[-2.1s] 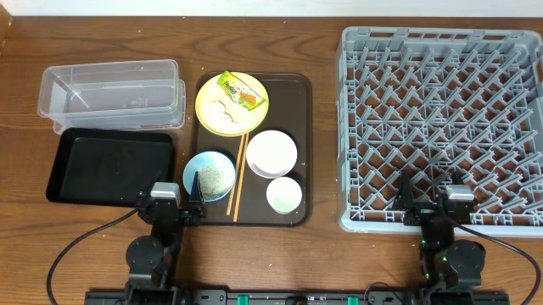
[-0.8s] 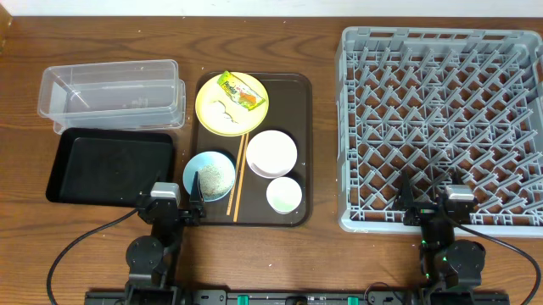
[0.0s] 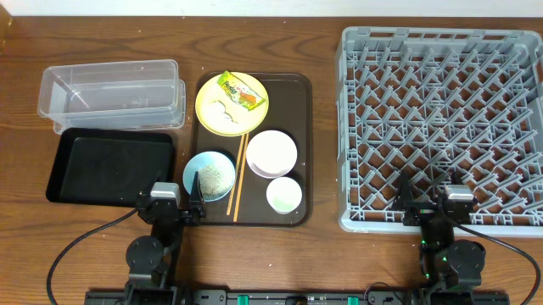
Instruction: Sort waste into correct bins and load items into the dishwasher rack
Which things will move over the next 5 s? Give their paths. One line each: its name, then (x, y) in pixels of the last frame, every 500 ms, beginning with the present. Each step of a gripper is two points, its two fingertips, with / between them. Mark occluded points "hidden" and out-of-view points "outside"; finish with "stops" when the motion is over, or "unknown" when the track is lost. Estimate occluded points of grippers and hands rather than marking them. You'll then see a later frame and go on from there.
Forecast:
crumpled white tissue: (222, 114) (222, 114) (222, 114) (222, 114) (222, 114) (222, 114) hidden hidden hidden hidden (147, 116)
robot's left gripper: (161, 172)/(197, 174) (167, 186)/(200, 186) (164, 183)/(198, 181) (179, 178)/(211, 175) (183, 105)/(214, 102) (202, 117)/(229, 113) (217, 121)/(232, 119) (214, 100)/(222, 99) (141, 89)/(161, 82) (168, 66)/(193, 61) (216, 77)/(240, 70)
robot's right gripper: (403, 172)/(450, 173) (407, 173)/(453, 178) (412, 156)/(460, 163) (396, 156)/(441, 161) stops

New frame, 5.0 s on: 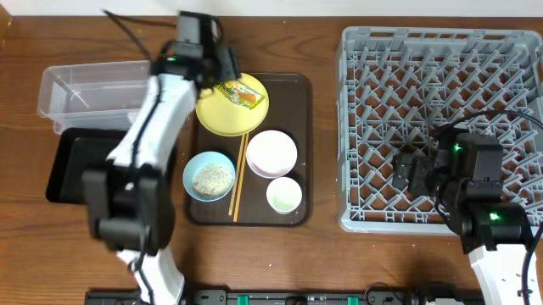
green-yellow snack wrapper: (238, 91) (240, 91) (246, 91) (249, 89) (249, 90) (249, 91) (249, 91) (251, 92) (244, 94) (231, 96) (156, 90)
yellow plate: (232, 104) (234, 104) (240, 105) stops
robot's left gripper: (213, 74)/(237, 67) (232, 103)/(253, 91) (244, 105)/(257, 96) (249, 105)/(250, 104) (240, 101)/(253, 93) (228, 85)/(245, 74) (227, 92)/(246, 80) (232, 90)/(241, 84) (236, 90)/(237, 90) (213, 83)/(214, 82) (130, 83)/(131, 83)

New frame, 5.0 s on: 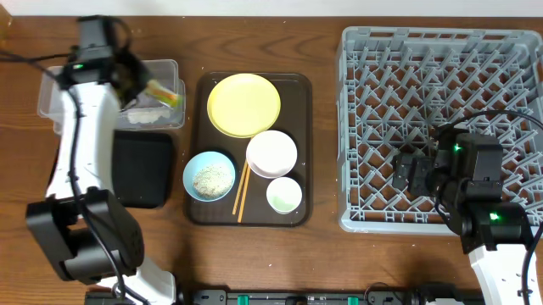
light blue bowl: (209, 176) (209, 176) (209, 176) (209, 176) (210, 177) (211, 178) (197, 170) (162, 158) (144, 147) (132, 135) (125, 130)
rice leftovers: (212, 180) (212, 180) (212, 180) (212, 180) (213, 181) (213, 182) (199, 174) (161, 162) (143, 159) (136, 160) (132, 162)
robot's left gripper: (130, 83)/(131, 83) (118, 97)/(136, 80) (178, 130)/(204, 120) (211, 167)/(235, 163) (232, 184)/(242, 184) (236, 183)/(237, 183) (228, 162)/(229, 162) (168, 145)/(168, 144) (148, 133)/(148, 132) (118, 122)/(117, 122) (113, 121)/(113, 121)

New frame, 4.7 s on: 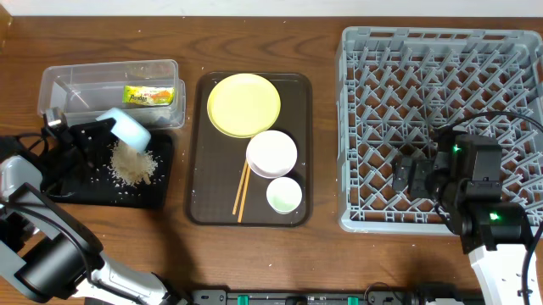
light blue bowl: (125, 130) (125, 130) (125, 131) (126, 133) (126, 133) (143, 124) (177, 144) (211, 164) stops
robot's left gripper: (114, 122)/(113, 121) (113, 121)/(113, 121) (114, 123)/(113, 123) (114, 124)/(114, 123) (114, 123)/(113, 122) (134, 114)/(133, 113) (213, 132)/(213, 131) (233, 161)/(235, 161) (221, 169)/(239, 168) (235, 155)/(255, 156) (255, 184)/(275, 190)

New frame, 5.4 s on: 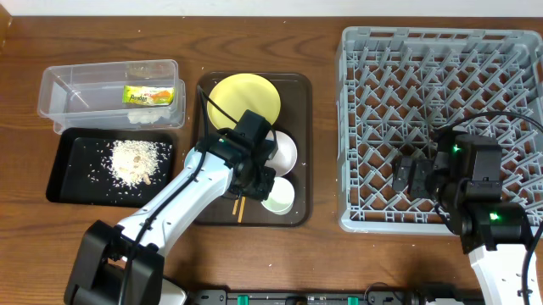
white cup: (277, 196) (275, 197) (266, 178) (261, 138) (279, 128) (294, 135) (298, 137) (298, 138) (299, 140) (311, 132) (360, 118)
robot's left gripper: (259, 189)/(267, 191) (262, 190)/(264, 190) (255, 185)/(256, 185) (233, 124)/(233, 124) (272, 135)/(273, 134) (279, 138)/(279, 138) (286, 142)/(286, 142) (285, 142)/(285, 141) (279, 145)/(284, 141) (230, 141)/(242, 137) (199, 150)/(217, 146)
robot's right gripper: (393, 162)/(438, 166) (393, 162)/(438, 166) (394, 161)/(438, 166) (376, 146)/(415, 148) (324, 158)/(341, 146) (300, 157)/(310, 134) (297, 155)/(305, 134) (298, 152)/(304, 137) (299, 153)/(306, 140) (306, 148)/(318, 139) (363, 118)/(386, 115)

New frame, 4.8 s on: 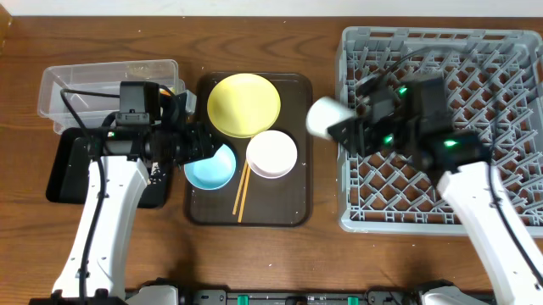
white cup: (329, 119) (406, 118) (437, 67) (423, 55) (414, 63) (408, 73) (406, 77) (407, 74) stops
robot's left gripper: (204, 146)/(221, 142) (198, 150)/(216, 146) (198, 151)/(216, 146) (198, 151)/(216, 147) (198, 152)/(216, 147) (198, 152)/(216, 148) (182, 162)/(202, 157) (153, 168)/(178, 158) (144, 170)/(170, 159) stops
robot's right gripper: (333, 127)/(352, 121) (403, 125)/(429, 128) (429, 73)/(456, 78) (415, 58)/(439, 62) (407, 65)/(430, 69) (397, 62)/(437, 69) (370, 62)/(402, 69) (292, 104)/(322, 93) (280, 142)/(308, 129) (289, 157)/(296, 154) (301, 138)/(301, 138)

